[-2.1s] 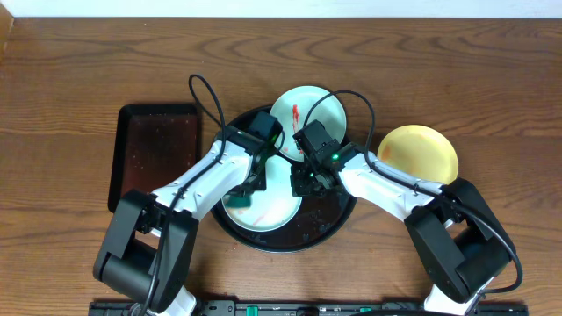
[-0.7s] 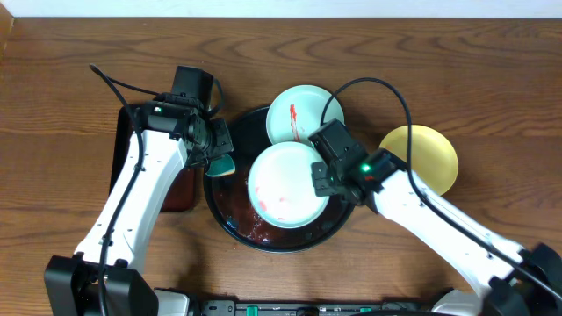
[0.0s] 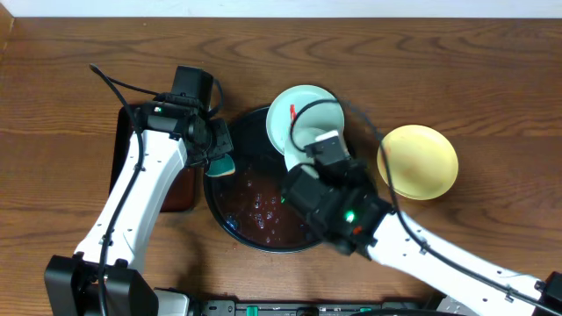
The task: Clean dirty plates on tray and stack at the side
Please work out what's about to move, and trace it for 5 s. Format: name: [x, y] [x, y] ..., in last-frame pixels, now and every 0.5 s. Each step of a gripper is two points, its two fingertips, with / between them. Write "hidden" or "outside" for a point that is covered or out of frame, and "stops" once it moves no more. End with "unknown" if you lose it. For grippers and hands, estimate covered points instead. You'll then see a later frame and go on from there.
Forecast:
pale green plate: [316, 156] [329, 149] [323, 161] [316, 172] [338, 173] [379, 167] [420, 162] stops
pale green plate: [305, 123] [305, 123] [305, 123] [305, 123] [305, 123] [305, 123] [305, 123] [305, 123] [305, 123] [303, 124] [291, 140]
robot's right gripper: [351, 159]/[351, 159] [353, 152]/[353, 152] [345, 159]/[345, 159] [337, 178]/[337, 178] [421, 157]/[421, 157] [460, 168]/[460, 168] [455, 167]/[469, 175] [410, 132]/[422, 135] [349, 118]/[363, 118] [338, 118]/[340, 118] [332, 128]/[332, 128]

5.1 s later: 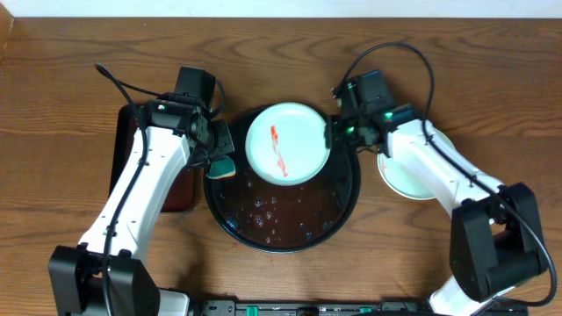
pale green plate: [288, 144] [278, 175] [278, 175] [278, 175] [278, 175] [278, 174] stops
green and yellow sponge: [220, 162] [220, 162] [232, 168] [243, 173] [264, 184] [274, 185] [279, 184] [283, 189] [269, 184] [257, 183] [280, 184]
robot's left gripper: [215, 151]/[218, 150] [215, 151]/[218, 151] [221, 153]/[224, 152] [241, 161]/[243, 161] [262, 180]/[264, 180] [285, 174]/[287, 174] [259, 171]/[261, 171] [284, 184]/[286, 184] [279, 165]/[281, 165] [257, 179]/[260, 178] [283, 174]/[285, 174]
robot's right gripper: [326, 136]/[326, 136] [311, 163]/[320, 164] [313, 164]/[316, 164] [313, 166]/[313, 166] stops

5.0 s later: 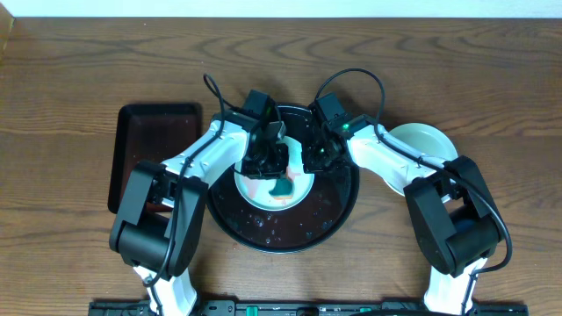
pale green plate: [274, 173] [271, 169] [271, 170] [271, 170] [271, 170] [296, 168] [314, 160] [321, 145] [328, 130] [325, 148] [335, 160]
green and yellow sponge: [280, 184] [256, 178] [271, 190] [268, 173] [234, 169] [229, 170] stops
robot's left gripper: [283, 174]/[285, 174] [246, 170]/[248, 170] [275, 183]/[277, 183] [269, 164]/[271, 164] [232, 157]/[235, 157] [224, 160]/[226, 160] stops
robot's right gripper: [310, 166]/[310, 166] [309, 167]/[309, 167] [308, 166]/[308, 166] [308, 166]/[308, 166] [308, 167]/[308, 167] [331, 165]/[331, 165] [353, 149]/[353, 149] [354, 137]/[354, 137] [356, 133]/[356, 133] [353, 140]/[353, 140] [365, 151]/[365, 151]

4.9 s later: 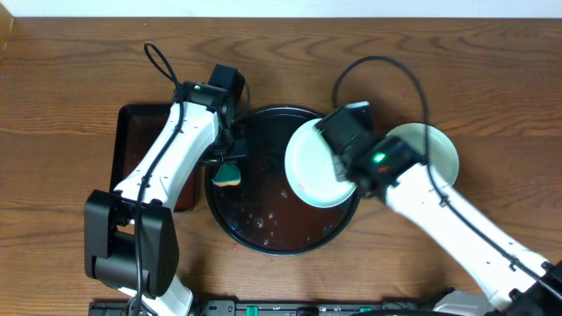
pale green plate: [323, 163] [381, 145] [413, 150] [418, 159] stops
green and yellow sponge: [227, 171] [227, 171] [227, 171] [216, 167] [178, 158] [163, 160] [167, 163] [168, 160] stops
robot's left gripper: [224, 159]/[226, 159] [224, 159]/[226, 159] [224, 159]/[227, 159] [224, 159]/[226, 159] [168, 145]/[170, 144] [161, 147]/[163, 147] [148, 154]/[178, 152] [120, 136]/[156, 131] stops
robot's right gripper: [360, 153]/[360, 153] [423, 144]/[423, 144] [457, 168]/[457, 168] [437, 168]/[471, 188] [408, 141]/[446, 154] [370, 147]/[408, 150] [370, 152]/[408, 156] [384, 145]/[428, 143] [409, 165]/[461, 158] [434, 159]/[493, 158] [419, 167]/[472, 163]

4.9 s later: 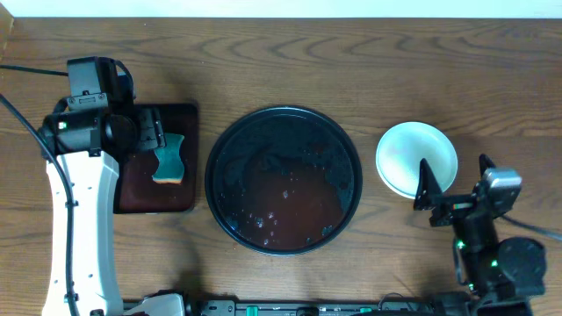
robot's left gripper: [117, 136]/[155, 130] [117, 136]/[155, 130] [117, 136]/[155, 130] [117, 136]/[155, 130] [111, 134]/[152, 128] [128, 170]/[168, 165] [138, 176]/[175, 172] [146, 181]/[182, 178] stops
robot's right gripper: [423, 161]/[477, 157] [408, 178]/[456, 174] [404, 182]/[450, 179] stops

